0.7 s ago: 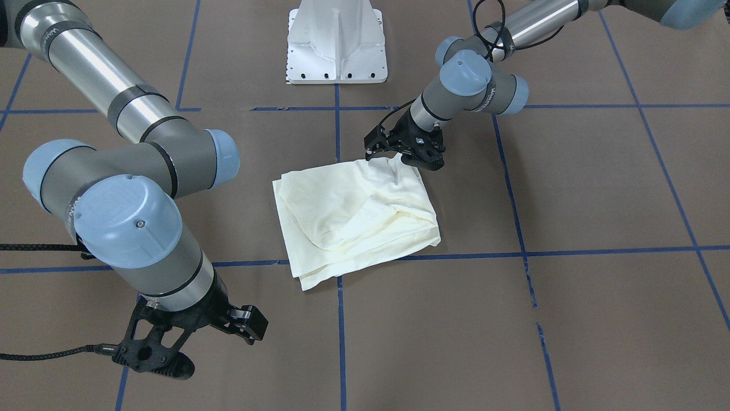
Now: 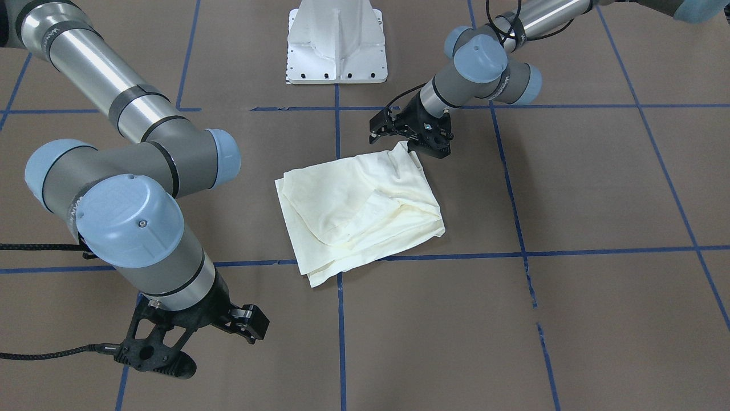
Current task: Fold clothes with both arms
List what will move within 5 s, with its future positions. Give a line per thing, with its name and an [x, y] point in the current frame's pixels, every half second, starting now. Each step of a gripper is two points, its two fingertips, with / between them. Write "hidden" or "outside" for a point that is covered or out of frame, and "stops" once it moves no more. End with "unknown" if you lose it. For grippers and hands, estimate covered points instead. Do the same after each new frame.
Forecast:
robot's left gripper: [403, 151]/[371, 142] [408, 150]/[377, 141] [415, 138]/[384, 128] [448, 141]/[416, 129] [545, 186]/[505, 174] [698, 203]/[644, 191] outside outside outside outside outside
robot's right gripper: [252, 338]/[199, 326] [252, 337]/[200, 326] [254, 336]/[201, 325] [227, 314]/[177, 306] [129, 278]/[73, 276] outside outside outside outside stops

